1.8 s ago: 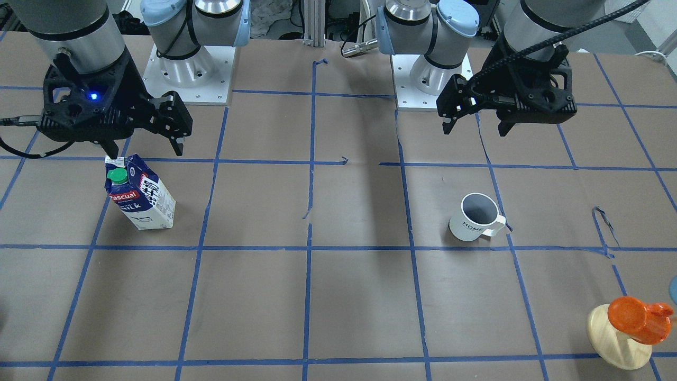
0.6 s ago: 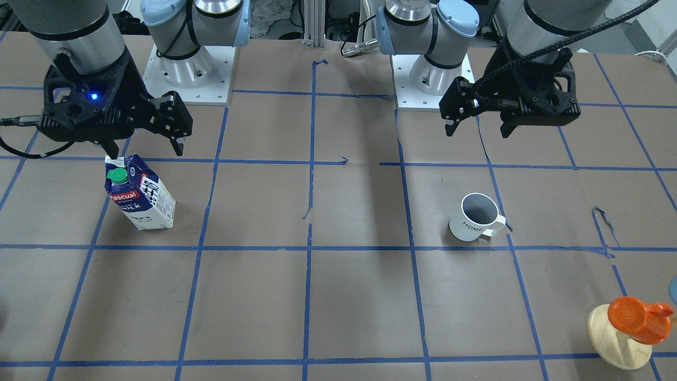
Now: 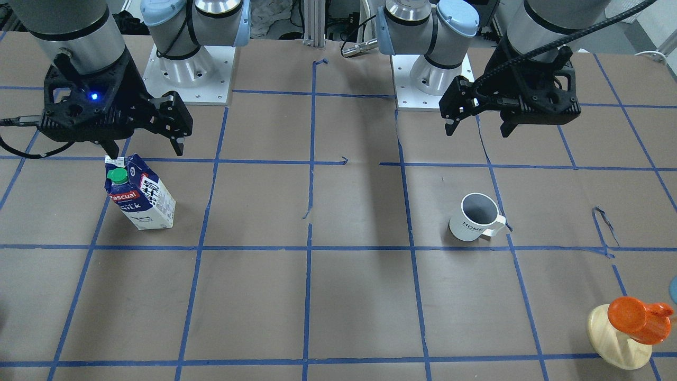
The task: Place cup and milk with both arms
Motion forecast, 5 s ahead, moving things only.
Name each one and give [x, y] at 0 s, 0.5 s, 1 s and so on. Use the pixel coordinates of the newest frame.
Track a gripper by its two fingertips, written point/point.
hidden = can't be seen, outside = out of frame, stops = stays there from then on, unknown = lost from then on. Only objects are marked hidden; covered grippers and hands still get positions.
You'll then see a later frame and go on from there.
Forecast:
robot's left gripper: [500, 133]/[450, 132] [500, 133]/[449, 132] [497, 134]/[447, 133] [501, 133]/[450, 132] [509, 138]/[460, 138] [523, 152]/[478, 157] [528, 174]/[492, 183] [512, 178]/[479, 188] [508, 198]/[477, 209] [500, 201]/[470, 211] [489, 206]/[476, 210]

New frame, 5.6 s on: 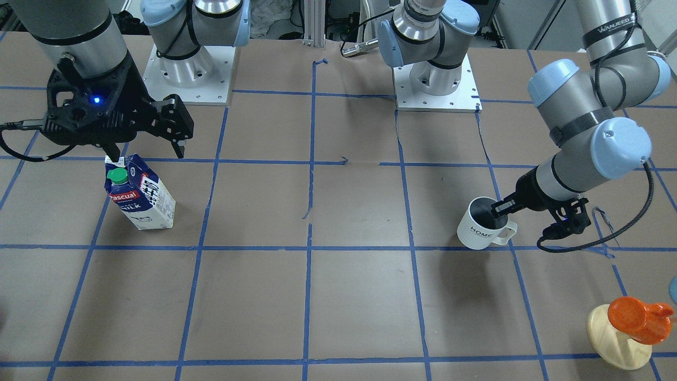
white mug: [483, 223] [439, 230] [395, 237] [351, 244] [321, 248] [308, 250] stops
blue and white milk carton: [141, 195] [141, 195] [141, 195] [141, 195] [141, 195] [141, 195] [141, 195] [141, 195] [141, 195] [140, 199] [139, 210]
robot's left gripper: [495, 213]/[493, 213] [484, 221]/[482, 222] [424, 224]/[422, 225] [363, 228]/[362, 229] [325, 231]/[324, 232] [317, 232]/[315, 234] [329, 224]/[305, 245] [365, 220]/[330, 241] [440, 203]/[397, 217] [491, 180]/[446, 195] [500, 170]/[456, 184]
robot's right gripper: [179, 154]/[120, 157] [179, 153]/[121, 157] [180, 153]/[121, 157] [179, 153]/[121, 157] [180, 155]/[121, 158] [181, 155]/[123, 159] [182, 156]/[125, 160] [156, 171]/[104, 174] [140, 177]/[94, 180] [140, 176]/[106, 179] [133, 179]/[116, 180]

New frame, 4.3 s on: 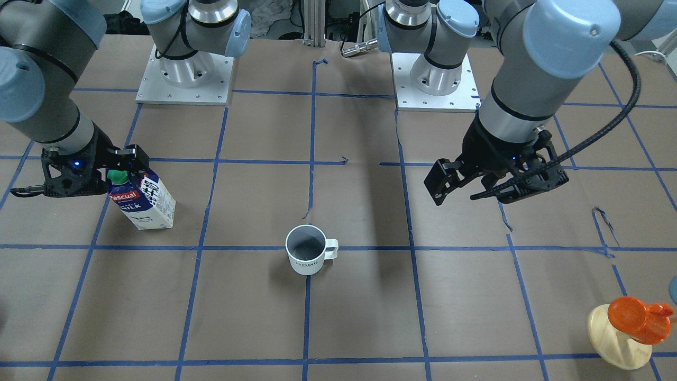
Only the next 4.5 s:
blue and white milk carton: [141, 195] [139, 206] [138, 218] [177, 232] [228, 247] [251, 253] stops
robot's left gripper: [480, 187]/[435, 201] [500, 174]/[455, 188] [499, 167]/[455, 180] [500, 162]/[455, 175] [504, 160]/[457, 169] [503, 157]/[454, 161] [500, 157]/[451, 161] [501, 154]/[451, 157] [503, 147]/[452, 150] [502, 148]/[451, 149]
robot's right gripper: [142, 175]/[100, 179] [134, 178]/[115, 179] [132, 189]/[114, 190] [182, 228]/[163, 229] [243, 237]/[225, 237] [262, 228]/[242, 228] [265, 223]/[233, 224] [241, 201]/[187, 200] [206, 164]/[149, 160] [178, 135]/[119, 135]

